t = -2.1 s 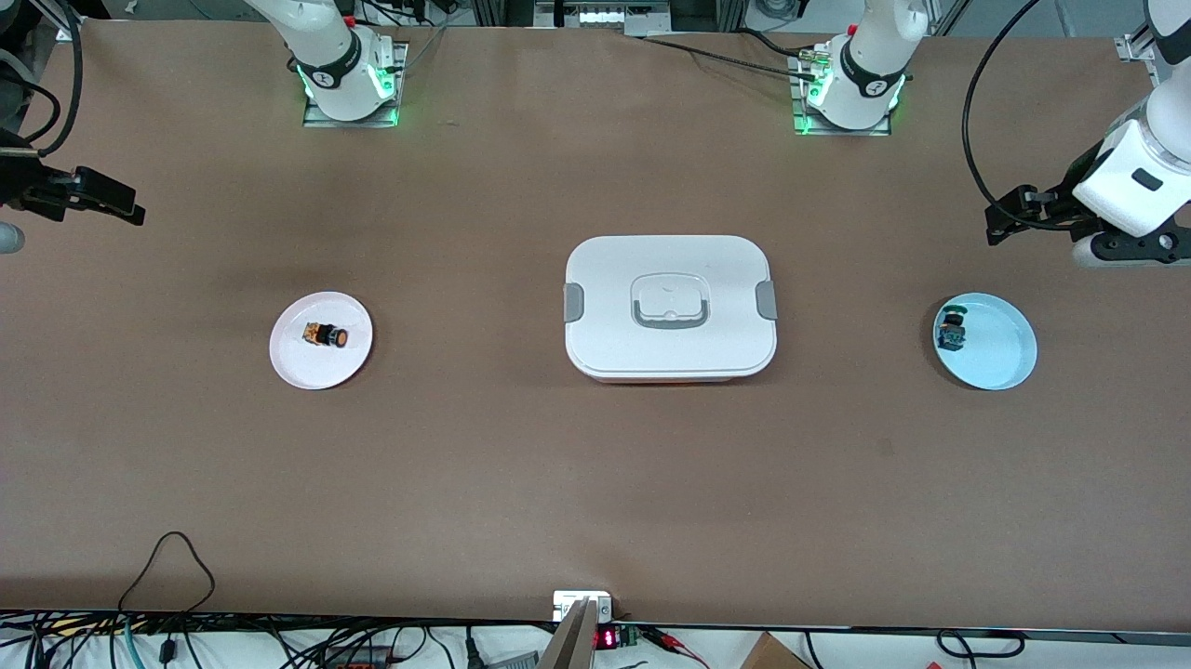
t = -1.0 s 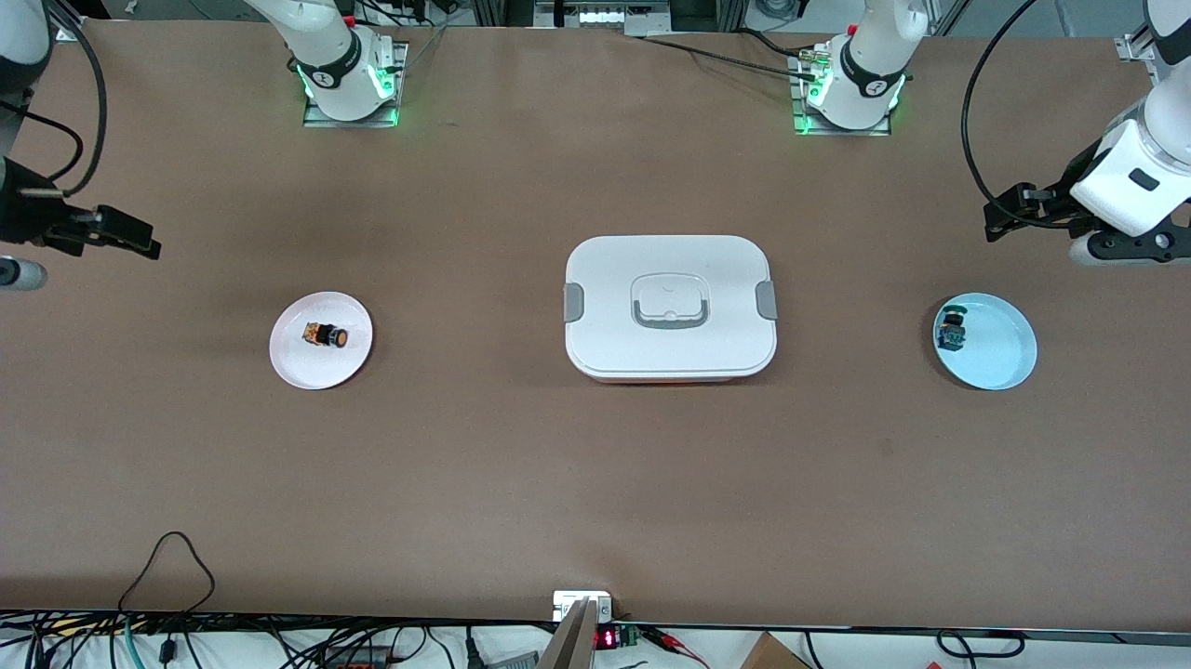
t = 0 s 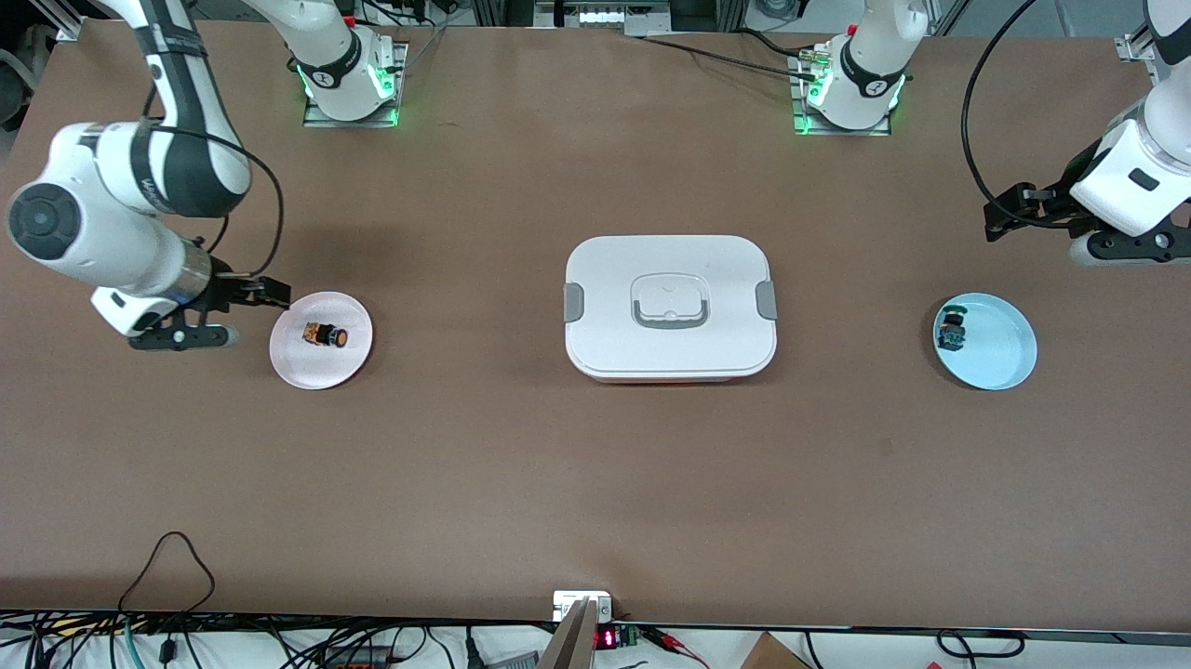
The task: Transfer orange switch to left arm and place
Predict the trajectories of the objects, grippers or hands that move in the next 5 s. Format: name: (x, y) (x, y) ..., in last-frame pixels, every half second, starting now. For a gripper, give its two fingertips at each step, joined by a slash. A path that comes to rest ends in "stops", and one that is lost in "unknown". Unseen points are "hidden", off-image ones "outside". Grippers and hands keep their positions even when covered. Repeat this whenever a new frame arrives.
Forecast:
orange and black switch: (326, 336) (326, 336) (326, 336) (326, 336) (326, 336) (316, 336) (321, 328) (362, 308) (422, 282) (521, 247) (597, 214)
robot's left gripper: (990, 235)/(1066, 232) (990, 235)/(1066, 232) (990, 235)/(1066, 232) (990, 235)/(1066, 232) (990, 234)/(1066, 232) (990, 234)/(1066, 232) (990, 234)/(1066, 232) (989, 233)/(1065, 231) (963, 227)/(1028, 227) (917, 213)/(958, 216) (869, 189)/(883, 199)
robot's right gripper: (225, 307)/(281, 305) (267, 330)/(318, 325) (282, 339)/(331, 336) (297, 336)/(343, 335) (307, 334)/(344, 334) (306, 337)/(342, 337) (271, 343)/(314, 329) (323, 332)/(360, 296) (419, 314)/(436, 261) (542, 284)/(543, 226) (622, 232)/(617, 173)

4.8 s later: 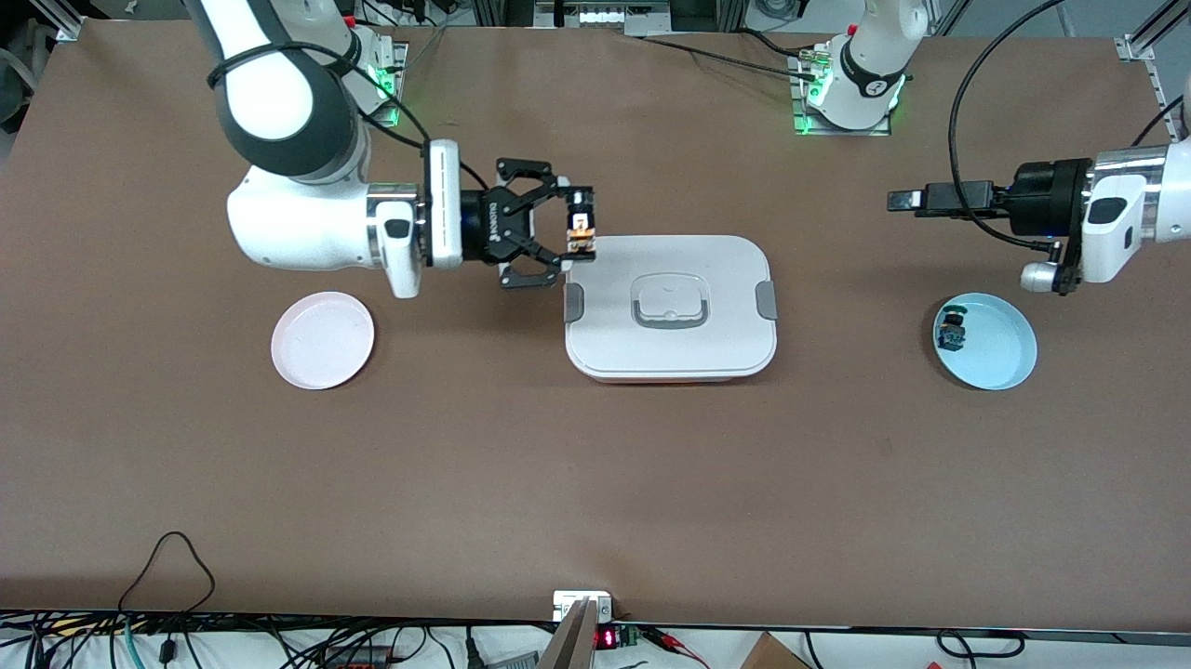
orange and black switch: (581, 219) (618, 206) (640, 206) (646, 206) (646, 206) (646, 206) (646, 206) (694, 229) (773, 256) (879, 292) hidden
robot's left gripper: (886, 200)/(910, 208) (838, 189)/(841, 202) (713, 205)/(716, 216) (674, 203)/(678, 216) (641, 199)/(647, 212) (636, 201)/(640, 210) (636, 201)/(641, 210) (680, 223)/(691, 235) (763, 241)/(779, 257) (871, 277)/(887, 297) (988, 315)/(999, 338)
robot's right gripper: (597, 252)/(594, 194) (633, 240)/(631, 181) (654, 239)/(654, 180) (660, 238)/(661, 179) (660, 238)/(660, 179) (660, 239)/(661, 179) (653, 250)/(655, 171) (626, 266)/(630, 187) (519, 307)/(522, 230) (450, 311)/(452, 242) (417, 300)/(437, 257)

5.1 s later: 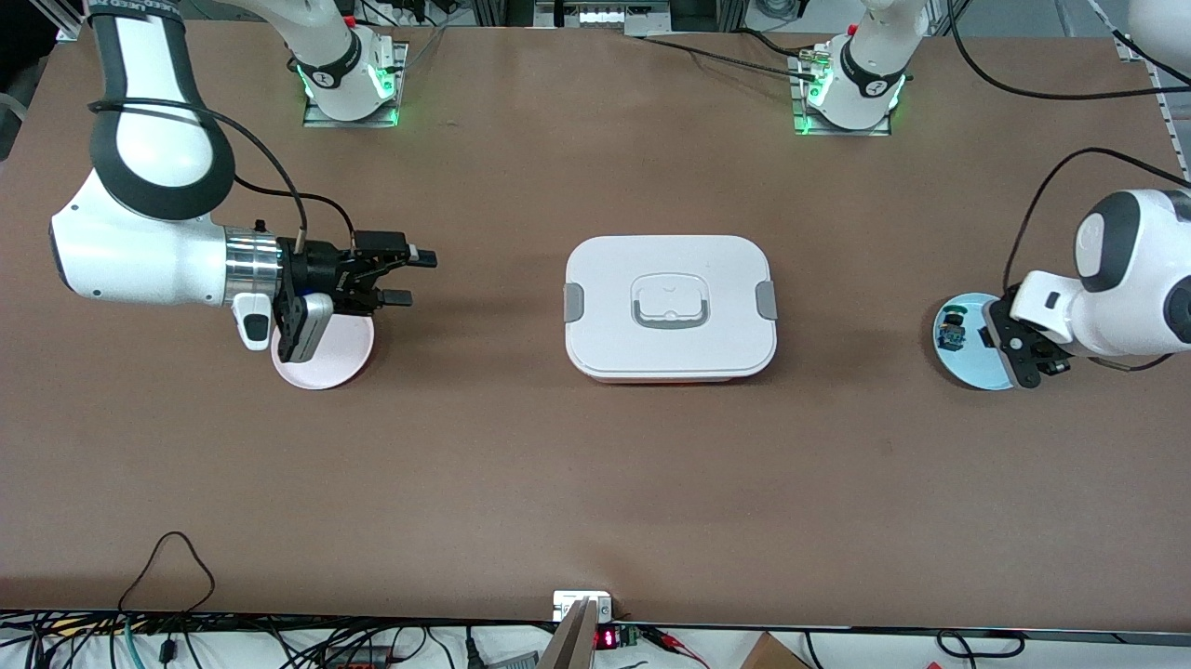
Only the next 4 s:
robot's left gripper: (997, 320)/(1007, 343) (1018, 338)/(1022, 361) (1000, 339)/(1002, 361) (1001, 328)/(1005, 367) (1017, 295)/(1025, 346) (1015, 255)/(1048, 301) (995, 254)/(1053, 285) (998, 280)/(1071, 289) (1004, 263)/(1079, 268)
robot's right gripper: (411, 298)/(434, 261) (312, 291)/(362, 280) (146, 280)/(213, 277) (60, 265)/(132, 267) (69, 244)/(139, 248) (68, 227)/(138, 230) (58, 214)/(130, 217) stops

